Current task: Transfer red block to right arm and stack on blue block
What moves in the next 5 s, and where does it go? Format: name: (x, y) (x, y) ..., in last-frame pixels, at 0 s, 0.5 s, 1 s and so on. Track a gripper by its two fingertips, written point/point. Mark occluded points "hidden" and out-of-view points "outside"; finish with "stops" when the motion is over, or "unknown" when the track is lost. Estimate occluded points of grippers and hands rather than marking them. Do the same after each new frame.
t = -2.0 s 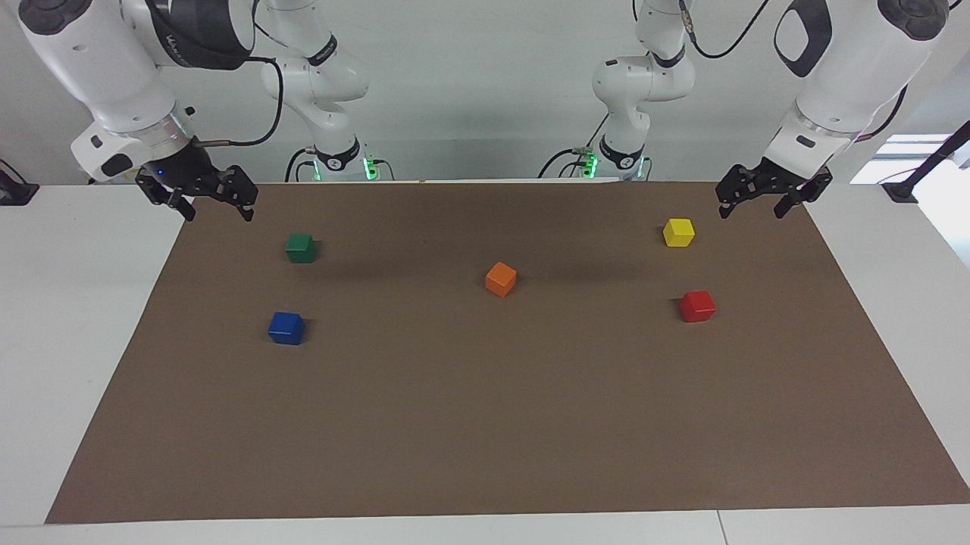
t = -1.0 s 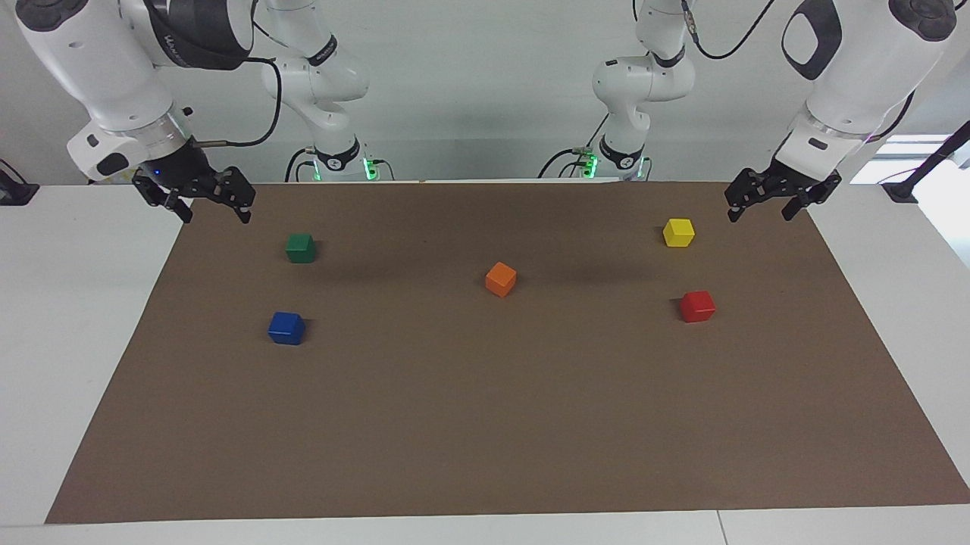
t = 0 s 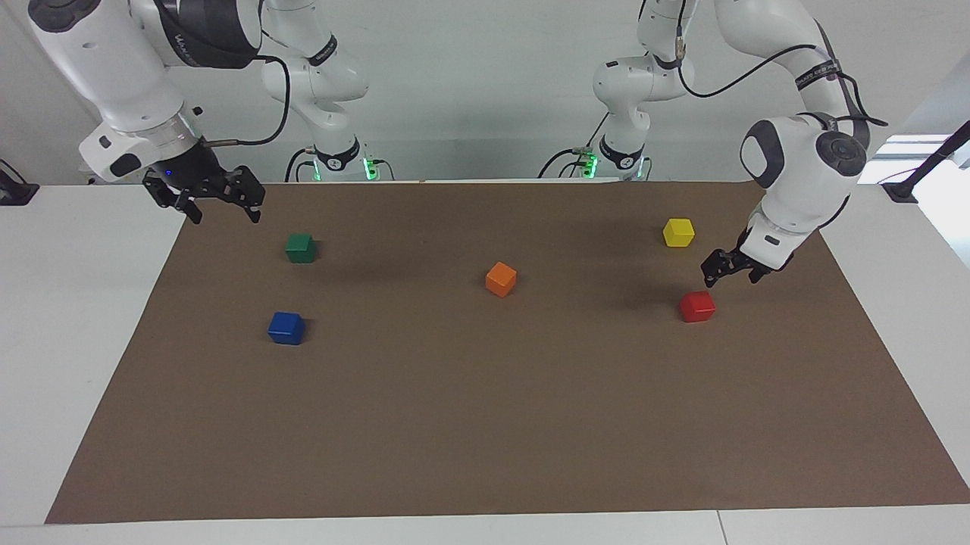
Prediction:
red block: (697, 306) (697, 306) (697, 306) (697, 306) (704, 297) (661, 263) (592, 215) (531, 207) (487, 207) (472, 207) (465, 210)
robot's left gripper: (709, 285)/(751, 281) (694, 300)/(733, 294) (678, 306)/(716, 302) (677, 310)/(705, 307) (684, 302)/(702, 296) (649, 277)/(654, 262) (585, 226)/(582, 203) (516, 225)/(510, 203) (477, 223)/(468, 202) (470, 223)/(459, 202) (462, 224)/(452, 203)
robot's right gripper: (200, 219)/(254, 218) (216, 221)/(268, 218) (279, 239)/(315, 218) (328, 251)/(338, 220) (372, 249)/(359, 218) (405, 248)/(381, 221) (436, 241)/(411, 214) (454, 237)/(430, 210) (477, 237)/(456, 210) stops

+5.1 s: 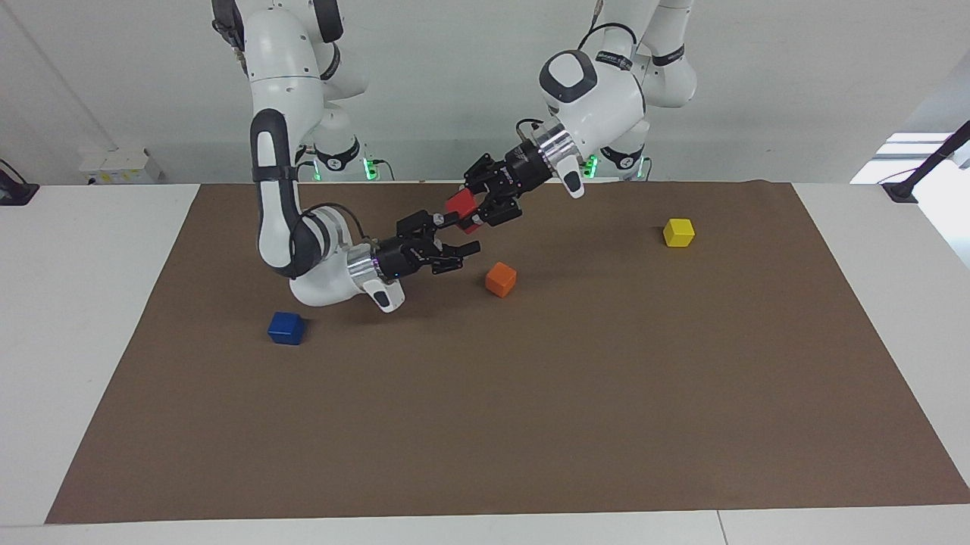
red block: (464, 210) (459, 219) (456, 227) (456, 230) (457, 233) (460, 242) (458, 249) (441, 257) (384, 275) (307, 301) (282, 309)
robot's left gripper: (459, 224)/(450, 204) (455, 233)/(446, 214) (450, 241)/(441, 221) (452, 243)/(443, 223) (454, 246)/(442, 220) (495, 257)/(475, 218) (582, 268)/(563, 229) (627, 268)/(622, 238) (663, 264)/(680, 246) (685, 259)/(724, 252) (707, 255)/(752, 249)
robot's right gripper: (479, 244)/(460, 217) (479, 245)/(460, 217) (479, 247)/(461, 220) (480, 242)/(469, 226) (480, 246)/(469, 230) (480, 254)/(470, 237) (478, 265)/(470, 249) (460, 270)/(463, 255) (379, 301)/(396, 291) (292, 320)/(320, 318) (268, 323)/(296, 325)

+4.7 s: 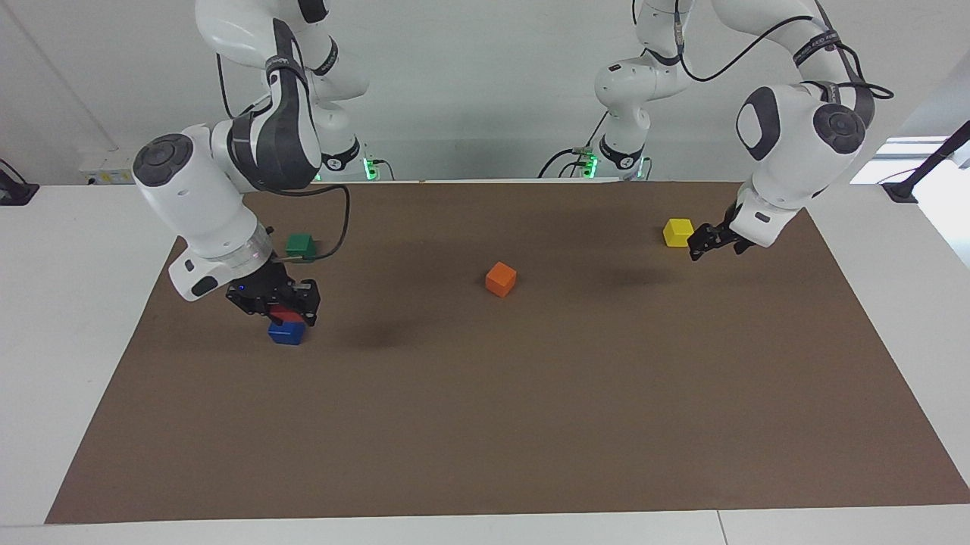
red block: (285, 307) (279, 311) (270, 311) (266, 312) (269, 316) (272, 319) stops
robot's left gripper: (700, 257)/(742, 251) (708, 254)/(753, 248) (703, 246)/(748, 241) (714, 239)/(761, 233) (708, 239)/(755, 234) (710, 235)/(757, 230) stops
robot's right gripper: (280, 321)/(308, 322) (268, 325)/(295, 328) (265, 324)/(291, 328) (258, 324)/(283, 328) (261, 331)/(286, 335) (262, 332)/(287, 336) (261, 332)/(289, 336) (254, 328)/(295, 335) (247, 313)/(292, 320) (235, 259)/(285, 263) (220, 222)/(272, 220)

